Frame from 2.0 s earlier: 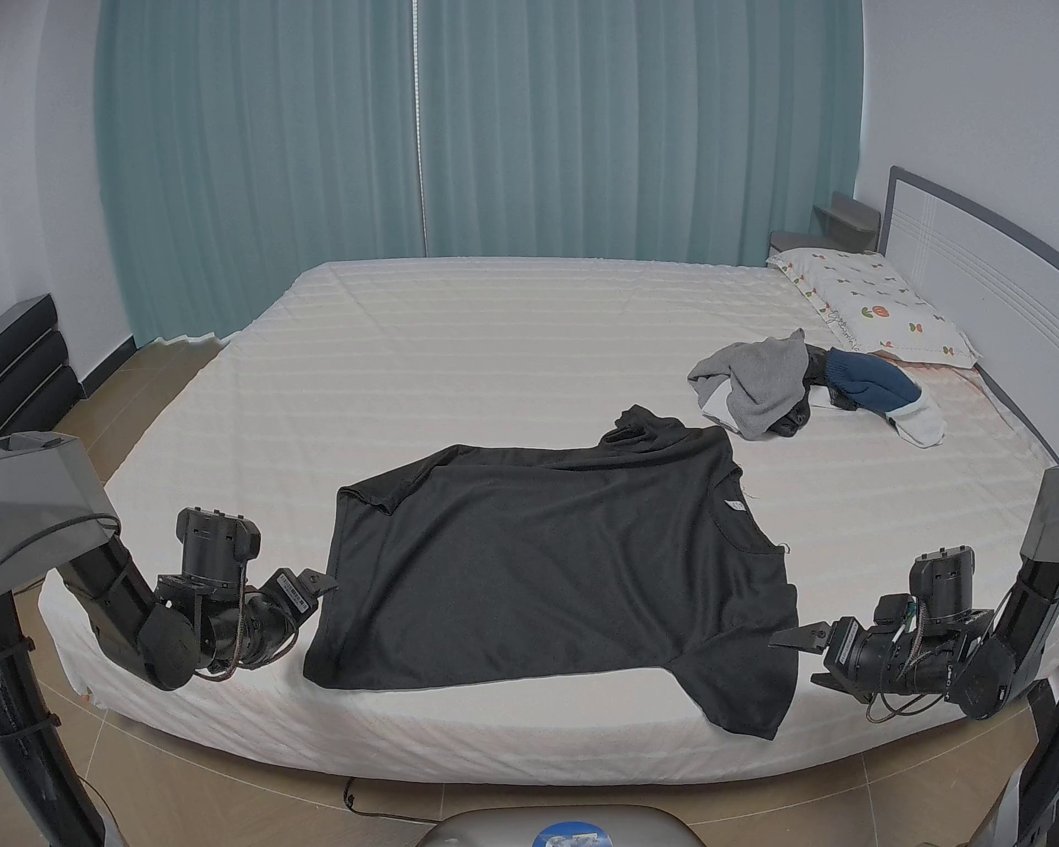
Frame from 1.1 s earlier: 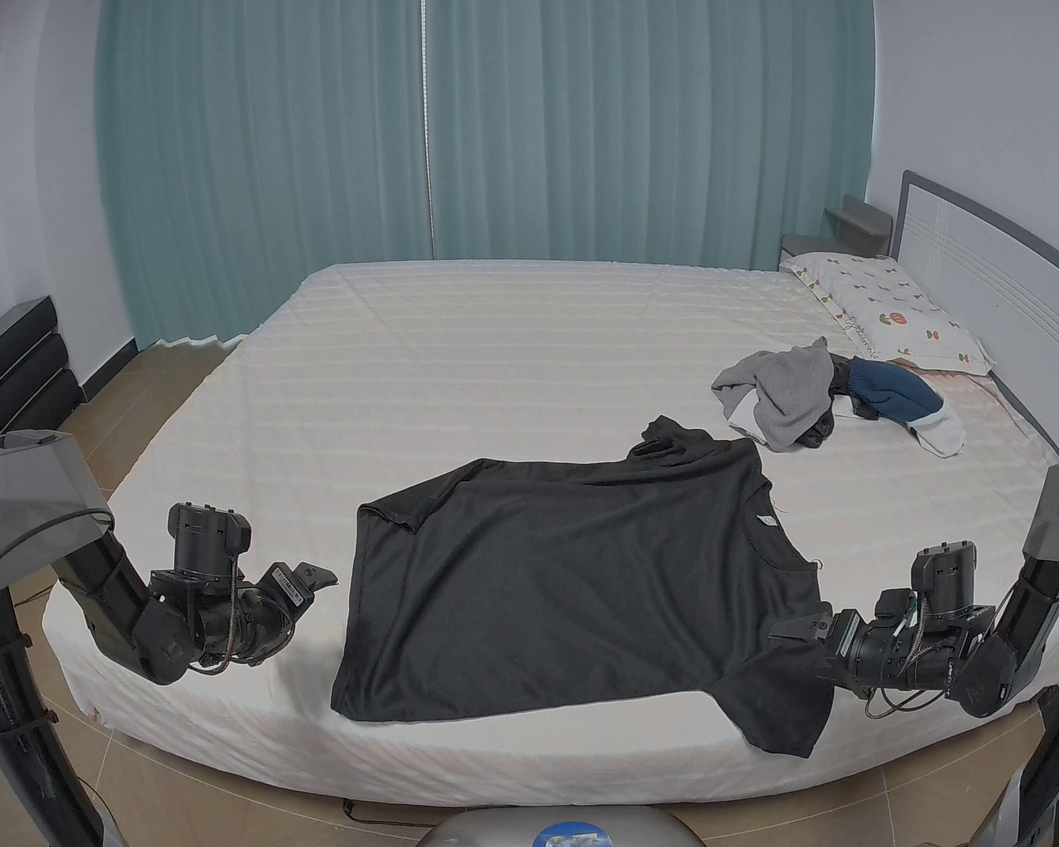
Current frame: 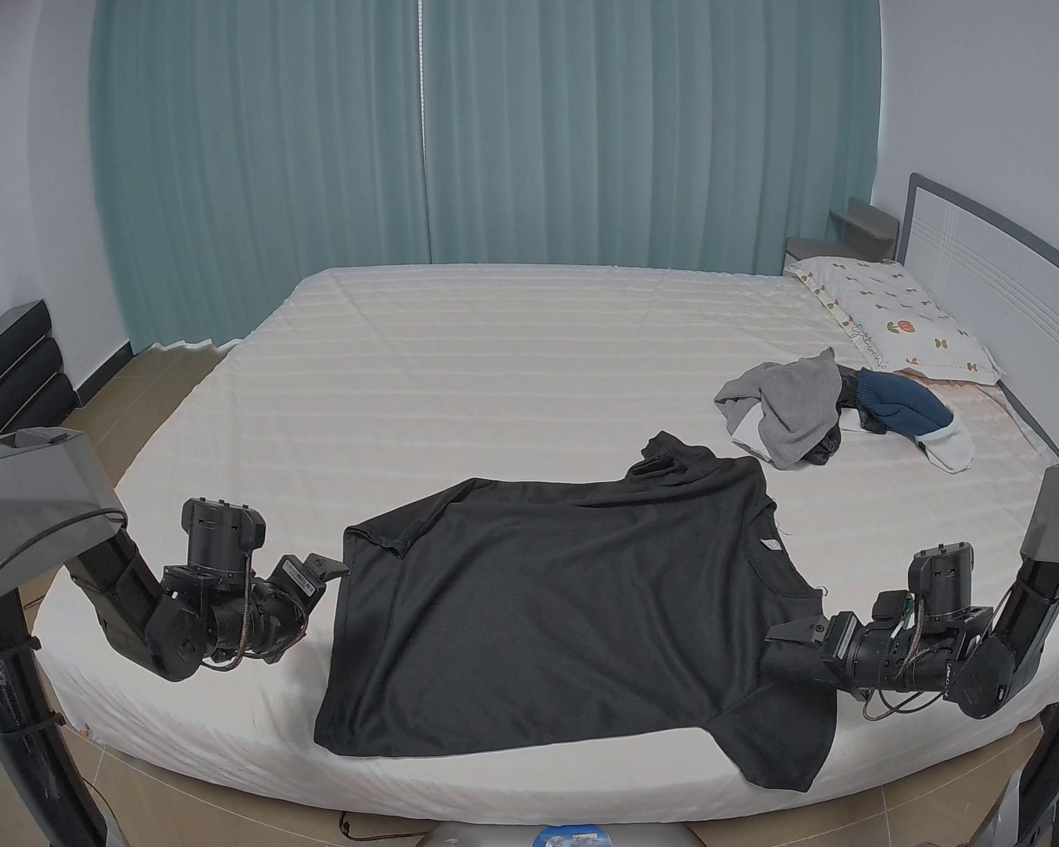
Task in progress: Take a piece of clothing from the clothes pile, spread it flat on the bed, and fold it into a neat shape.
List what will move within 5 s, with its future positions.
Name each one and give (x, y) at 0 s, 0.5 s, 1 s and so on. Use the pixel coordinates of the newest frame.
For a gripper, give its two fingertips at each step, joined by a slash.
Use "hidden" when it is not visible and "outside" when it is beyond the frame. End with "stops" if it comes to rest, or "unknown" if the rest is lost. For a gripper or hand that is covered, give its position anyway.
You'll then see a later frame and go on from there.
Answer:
black T-shirt: (592, 612) (579, 620) (579, 639) (579, 637) (579, 635) (577, 633) (574, 630) (572, 627) (568, 622) stops
robot's left gripper: (303, 631)/(344, 572) (306, 626)/(348, 566) (329, 582)/(370, 524) (362, 581)/(410, 531) (383, 554)/(398, 540) (362, 492)/(365, 489) (341, 479)/(343, 476) (328, 475)/(330, 472) (307, 466)/(309, 463) stops
robot's right gripper: (773, 626)/(811, 666) (771, 628)/(809, 667) (768, 628)/(805, 670) (765, 630)/(803, 673) (766, 631)/(803, 674) (767, 631)/(804, 673) (774, 617)/(810, 661) (785, 558)/(817, 605) (768, 476)/(800, 524) (734, 464)/(769, 501) (707, 476)/(745, 503)

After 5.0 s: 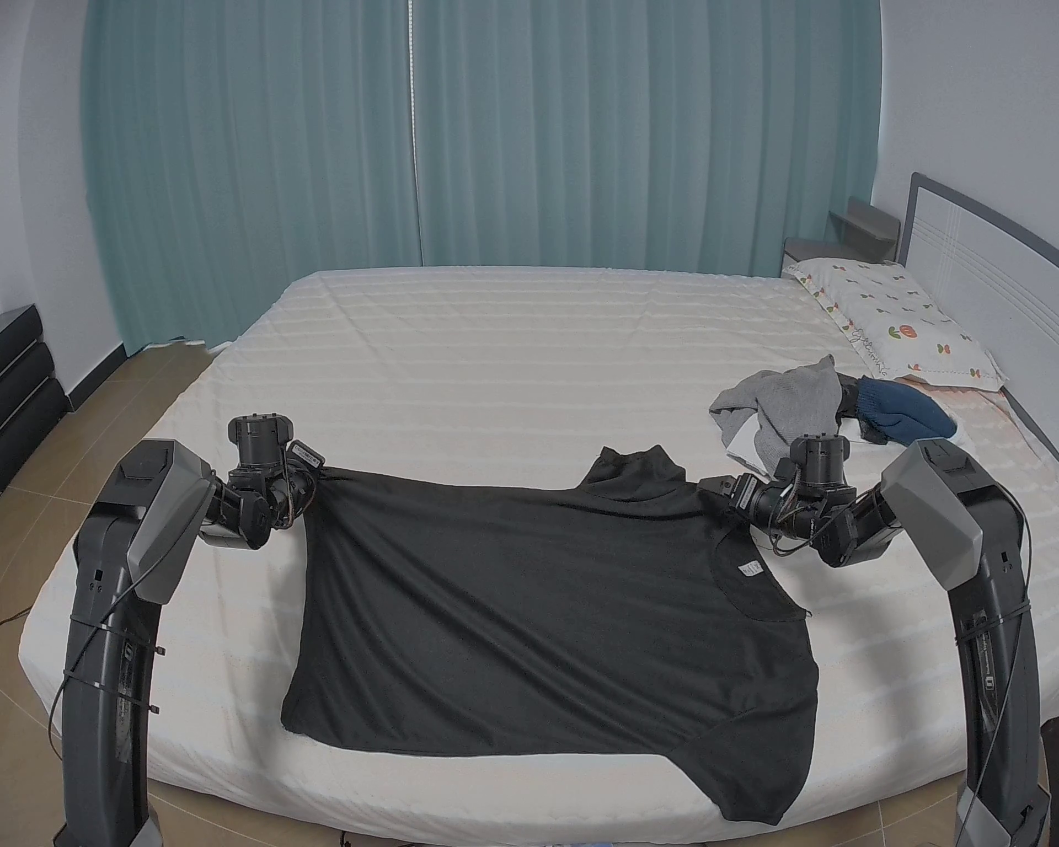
black T-shirt: (561, 619) (561, 619) (564, 612) (568, 604) (569, 596) (569, 588) (569, 581) (570, 567) (572, 553) (572, 543) (572, 543)
robot's left gripper: (308, 473)/(309, 470) (309, 474)/(310, 471) (313, 475)/(315, 472) (323, 479)/(326, 474) (308, 507)/(339, 457) (288, 534)/(321, 478) (277, 633)/(315, 575) (298, 646)/(339, 587) (308, 642)/(355, 591) (335, 623)/(341, 618) (321, 634)/(324, 631)
robot's right gripper: (707, 476)/(745, 503) (733, 484)/(735, 485) (761, 435)/(763, 437) (763, 431)/(767, 434) (741, 459)/(781, 489) (767, 500)/(806, 542) (794, 564)/(831, 615) (798, 590)/(833, 640) (796, 596)/(831, 645) (790, 600)/(825, 648) (745, 643)/(787, 682)

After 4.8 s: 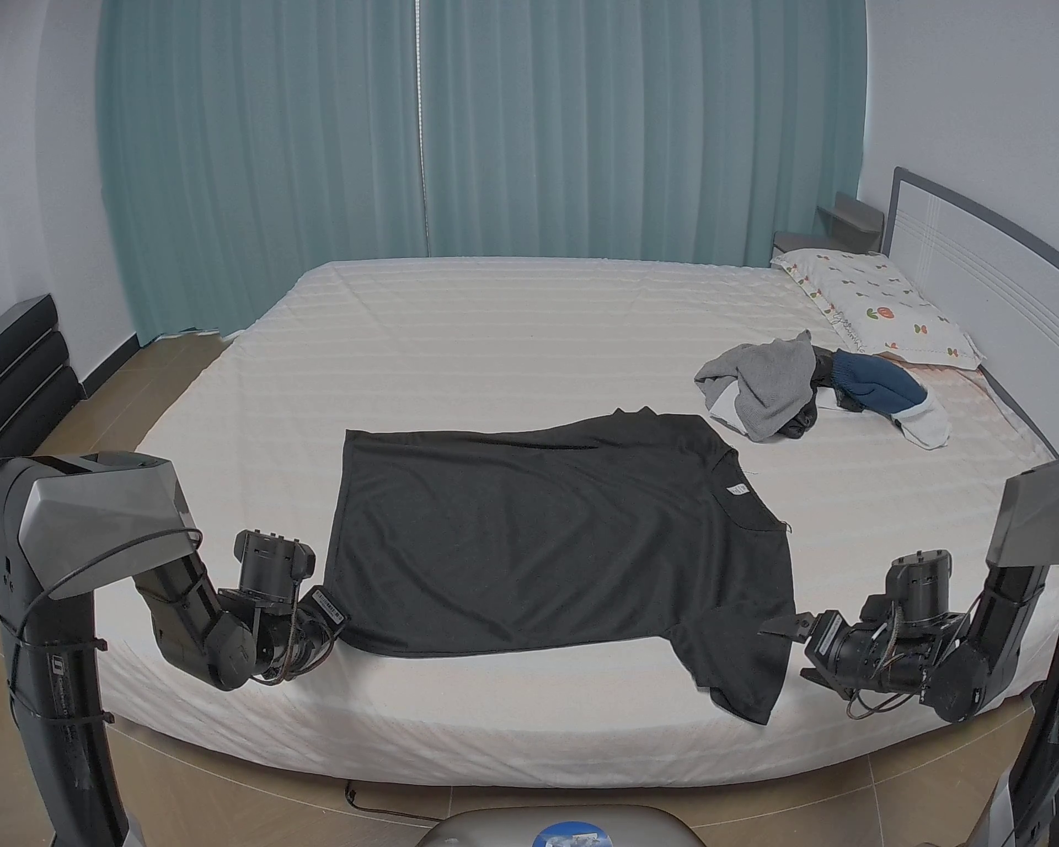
black T-shirt: (572, 543) (571, 543) (571, 543) (571, 560) (571, 578) (571, 592) (570, 594) (568, 595) (570, 599) (581, 618) (585, 642)
robot's left gripper: (327, 630)/(330, 627) (320, 635)/(323, 632) (319, 636)/(322, 633) (305, 644)/(308, 641) (293, 685)/(297, 683) (289, 707)/(293, 705) (264, 712)/(322, 688) (263, 680)/(326, 646) (263, 669)/(321, 629) (270, 660)/(326, 617) (278, 655)/(333, 609)
robot's right gripper: (761, 625)/(801, 667) (739, 648)/(782, 687) (770, 673)/(772, 675) (809, 691)/(811, 692) (817, 727)/(819, 727) (814, 757)/(817, 757) (787, 739)/(829, 746) (788, 686)/(839, 703) (791, 656)/(838, 678) (793, 646)/(839, 668) (793, 643)/(838, 667)

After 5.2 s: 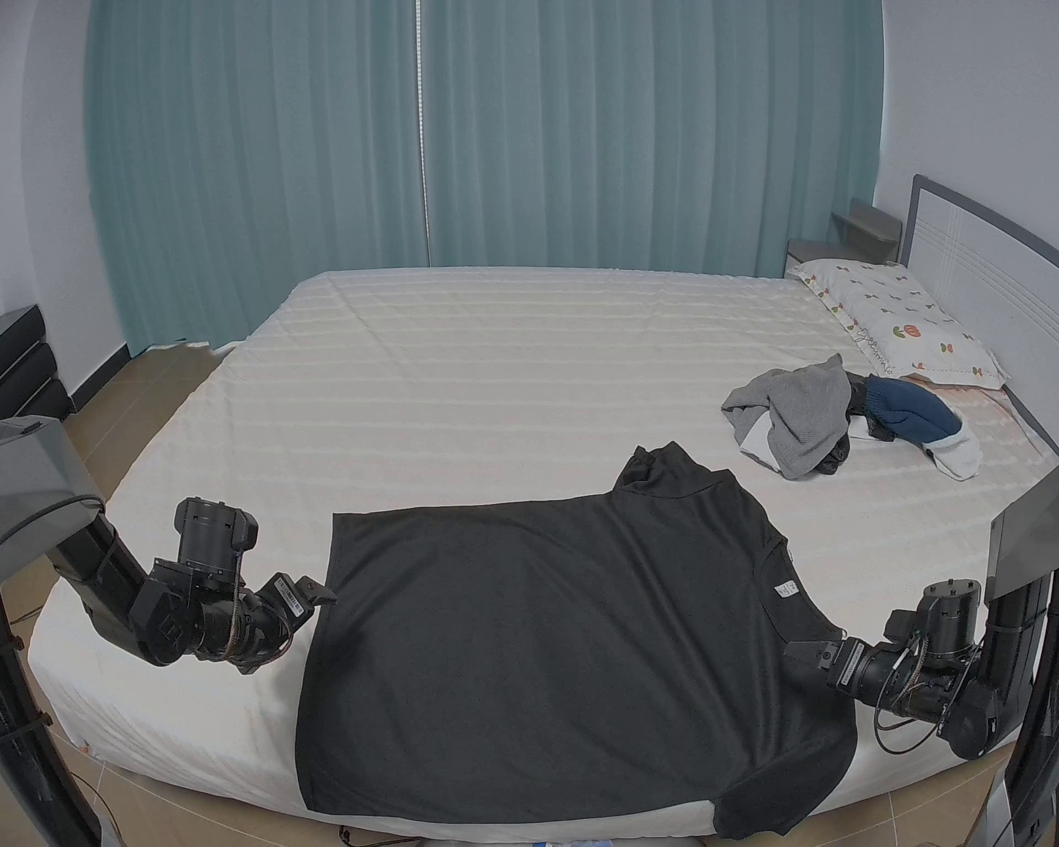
black T-shirt: (584, 653) (566, 657) (566, 657) (566, 656) (566, 656) (566, 654) (565, 651) (564, 648) (564, 648) (564, 648) (563, 639)
robot's left gripper: (282, 649)/(335, 599) (281, 593)/(330, 540) (278, 534)/(319, 483) (294, 528)/(333, 481) (328, 516)/(330, 513) (324, 500)/(327, 497) (318, 483)/(320, 480) stops
robot's right gripper: (794, 639)/(839, 664) (794, 616)/(838, 642) (764, 533)/(807, 563) (733, 466)/(776, 499) (719, 447)/(759, 479) (716, 469)/(740, 488) (737, 472)/(739, 474) (729, 465)/(737, 472) (695, 450)/(731, 483) (704, 476)/(706, 478) (732, 444)/(734, 446)

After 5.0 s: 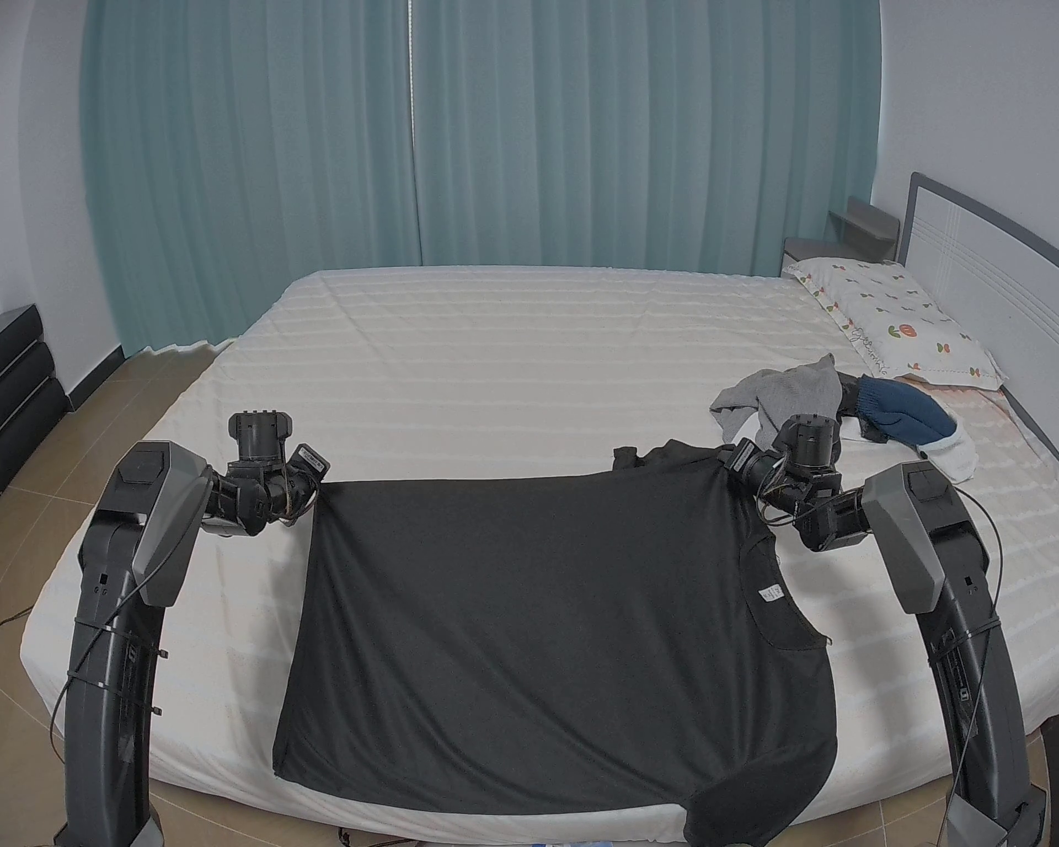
robot's left gripper: (316, 480)/(318, 476) (312, 473)/(314, 470) (315, 481)/(317, 478) (307, 500)/(330, 465) (298, 508)/(330, 460) stops
robot's right gripper: (732, 444)/(734, 446) (743, 420)/(745, 423) (737, 434)/(740, 436) (714, 432)/(750, 461) (701, 447)/(739, 475) (720, 470)/(726, 475) (735, 463)/(737, 465) (698, 459)/(737, 487) (721, 479)/(723, 481) (742, 470)/(745, 472) (754, 465)/(757, 467)

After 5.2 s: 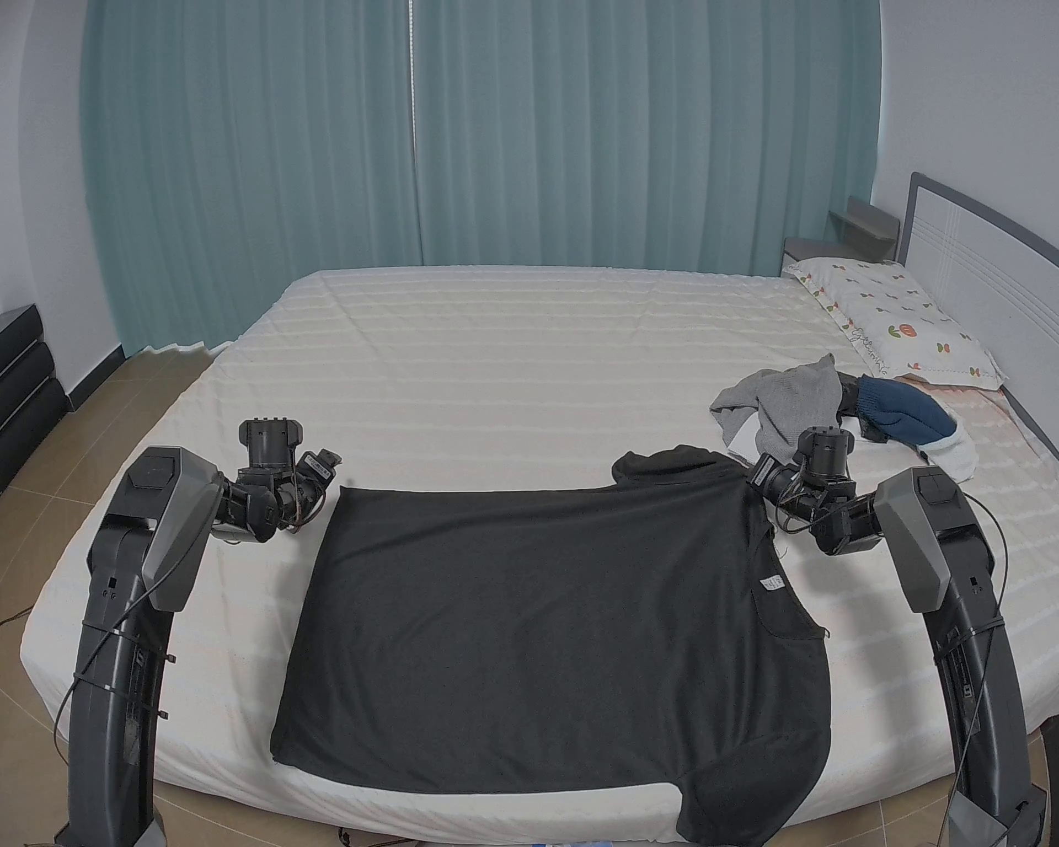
black T-shirt: (566, 637) (566, 637) (566, 637) (566, 635) (566, 635) (566, 635) (566, 635) (567, 611) (568, 587) stops
robot's left gripper: (310, 510)/(343, 463) (329, 507)/(362, 463) (342, 479)/(344, 477) (337, 480)/(339, 477) (333, 491)/(346, 474) (308, 503)/(341, 455) (287, 515)/(322, 460) (274, 636)/(311, 578) (276, 686)/(323, 643) (279, 677)/(328, 653) (290, 676)/(344, 658)
robot's right gripper: (755, 466)/(757, 467) (750, 467)/(752, 468) (752, 466)/(754, 467) (751, 453)/(753, 455) (743, 447)/(764, 464) (749, 445)/(788, 478) (771, 497)/(814, 533) (791, 593)/(834, 630) (792, 634)/(831, 671) stops

